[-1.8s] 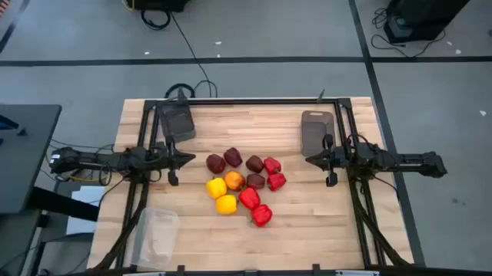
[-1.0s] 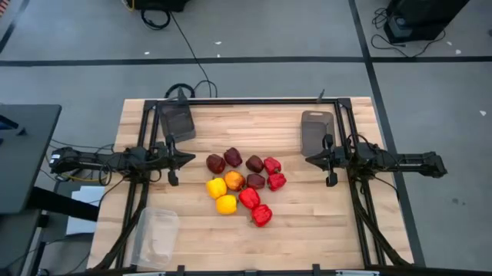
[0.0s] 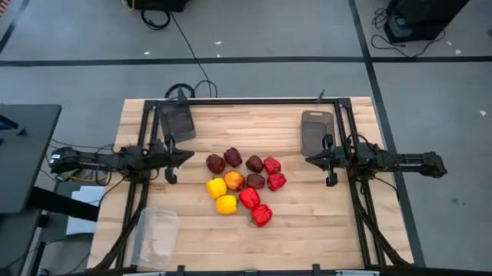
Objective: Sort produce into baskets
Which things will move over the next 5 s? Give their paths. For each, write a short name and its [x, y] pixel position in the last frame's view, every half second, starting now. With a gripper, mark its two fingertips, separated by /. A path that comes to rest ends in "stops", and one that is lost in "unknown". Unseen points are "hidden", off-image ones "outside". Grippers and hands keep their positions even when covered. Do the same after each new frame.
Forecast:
small red pepper: [272, 166] [272, 166] [272, 166] [272, 166] [272, 166] [272, 165] [274, 157] [285, 138] [317, 128] hidden [317, 143]
robot's left gripper: [194, 154]/[194, 154] [193, 150]/[193, 151] [198, 142]/[198, 145] [205, 136]/[208, 141] [203, 131]/[207, 138] [197, 138]/[203, 147] [197, 140]/[202, 150] [197, 143]/[202, 152] [197, 141]/[202, 150] [196, 137]/[202, 147] [203, 139]/[208, 150]
robot's right gripper: [306, 160]/[306, 159] [308, 146]/[308, 145] [327, 117]/[327, 117] [299, 128]/[300, 128] [275, 149]/[278, 146] [268, 166]/[280, 158] [268, 168]/[278, 162] [284, 138]/[293, 134] [312, 136]/[325, 132] [297, 140]/[309, 131] [283, 175]/[280, 157]

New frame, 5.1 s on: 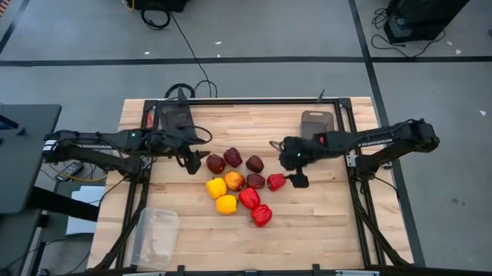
small red pepper: [277, 182] [275, 180] [274, 172] [289, 154] [305, 135] [314, 124] hidden [317, 126] stops
robot's left gripper: [206, 142]/[211, 153] [213, 156]/[217, 167] [214, 157]/[218, 167] [214, 160]/[219, 169] [215, 162]/[219, 171] [220, 172]/[222, 183] [233, 186]/[234, 197] [224, 196]/[225, 207] [226, 203]/[226, 216] [235, 212]/[236, 225] [236, 211]/[237, 223]
robot's right gripper: [283, 179]/[279, 161] [278, 189]/[274, 172] [274, 178]/[274, 166] [301, 131]/[310, 124] [307, 130]/[319, 123] [293, 132]/[305, 123] [283, 177]/[285, 163] [272, 216]/[270, 197] [267, 225]/[264, 204] [267, 227]/[258, 207] [266, 222]/[260, 206]

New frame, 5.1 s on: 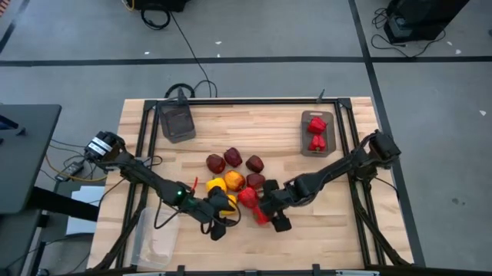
large red pepper: [262, 214] [285, 156] [312, 133] [317, 127] [314, 129] [312, 130] stops
large red pepper: [248, 198] [248, 198] [248, 198] [248, 198] [248, 198] [248, 198] [248, 198] [248, 198] [246, 197] [241, 195] [260, 177]
robot's left gripper: [236, 211]/[237, 222] [247, 192]/[251, 202] [253, 189]/[257, 198] [247, 190]/[251, 199] [238, 183]/[240, 195] [230, 186]/[230, 199] [218, 186]/[218, 199] [217, 182]/[218, 195] stops
robot's right gripper: [267, 221]/[262, 204] [285, 165]/[291, 150] [310, 137]/[323, 128] [314, 131]/[330, 122] [294, 130]/[305, 124] [267, 167]/[271, 154] [251, 197]/[257, 178] [245, 202]/[252, 184] [242, 204]/[247, 186] [242, 201]/[245, 189] [259, 180]/[263, 169]

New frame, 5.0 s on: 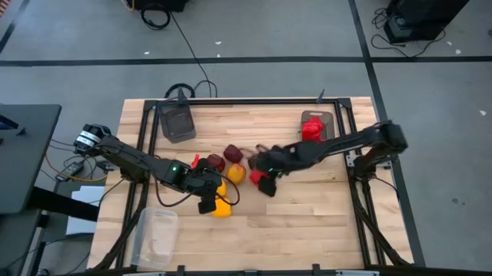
large red pepper: [260, 177] [311, 126] [316, 126] [322, 125] stops
dark purple fruit: hidden [264, 175] [264, 175] [264, 175] [264, 175] [264, 175] [264, 176] [257, 163] [264, 147] [263, 143] [223, 124]
robot's left gripper: [216, 181]/[219, 193] [225, 177]/[228, 189] [224, 173]/[230, 184] [229, 159]/[236, 170] [234, 154]/[240, 168] [236, 155]/[242, 168] [239, 162]/[246, 175] [247, 161]/[255, 172] [253, 142]/[266, 150] [261, 140]/[269, 145] [217, 119]/[227, 126]
robot's right gripper: [259, 180]/[263, 169] [307, 132]/[316, 124] [318, 125]/[330, 119] [310, 118]/[326, 110] [285, 158]/[287, 141] [273, 180]/[270, 163] [267, 185]/[262, 169] [264, 173]/[262, 160] [266, 155]/[266, 140] [263, 153]/[264, 137] [261, 148]/[266, 132]

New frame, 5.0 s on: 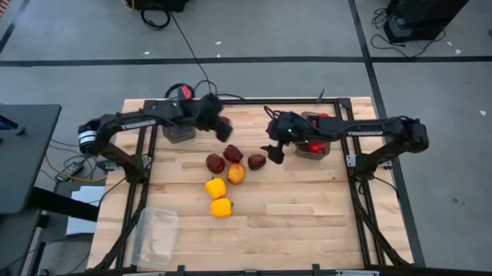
dark purple fruit: [223, 124] [182, 117] [184, 123] [184, 127] [184, 127] hidden hidden [184, 127] stops
dark purple fruit: [257, 162] [257, 162] [257, 162] [254, 159] [251, 140] [248, 131] [247, 130] [226, 120] [191, 114] [176, 114] [175, 117]
robot's left gripper: [217, 119]/[227, 126] [178, 113]/[192, 120] [179, 110]/[193, 118] [201, 113]/[214, 118] [231, 127]/[240, 130] [245, 134]/[253, 138] [247, 132]/[253, 134] [229, 121]/[236, 123] [182, 113]/[194, 116] [173, 110]/[190, 113] [183, 107]/[196, 113]
robot's right gripper: [261, 148]/[266, 132] [257, 165]/[258, 150] [259, 170]/[258, 154] [257, 164]/[256, 154] [252, 144]/[253, 133] [249, 138]/[251, 126] [249, 140]/[250, 128] [250, 147]/[254, 132] [245, 151]/[249, 138] [241, 153]/[247, 140] [232, 156]/[239, 143]

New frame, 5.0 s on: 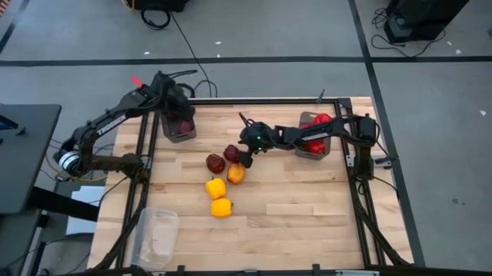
dark purple fruit: [233, 154] [231, 150] [228, 133] [216, 121] [197, 117] [178, 113] [177, 114] [177, 114] hidden hidden [175, 110]
robot's left gripper: [183, 107]/[196, 113] [195, 117]/[204, 123] [210, 119]/[218, 123] [232, 123]/[238, 125] [215, 121]/[224, 123] [170, 119]/[184, 126] [166, 111]/[181, 119] [161, 105]/[178, 114] [176, 111]/[190, 120] [195, 127]/[205, 140] [194, 136]/[205, 148]
robot's right gripper: [232, 156]/[239, 143] [228, 157]/[233, 147] [225, 137]/[229, 125] [227, 126]/[232, 113] [230, 127]/[240, 114] [233, 139]/[242, 127] [232, 149]/[239, 136] [226, 166]/[231, 150] [238, 180]/[240, 163] [242, 181]/[236, 162] [244, 184]/[230, 171]

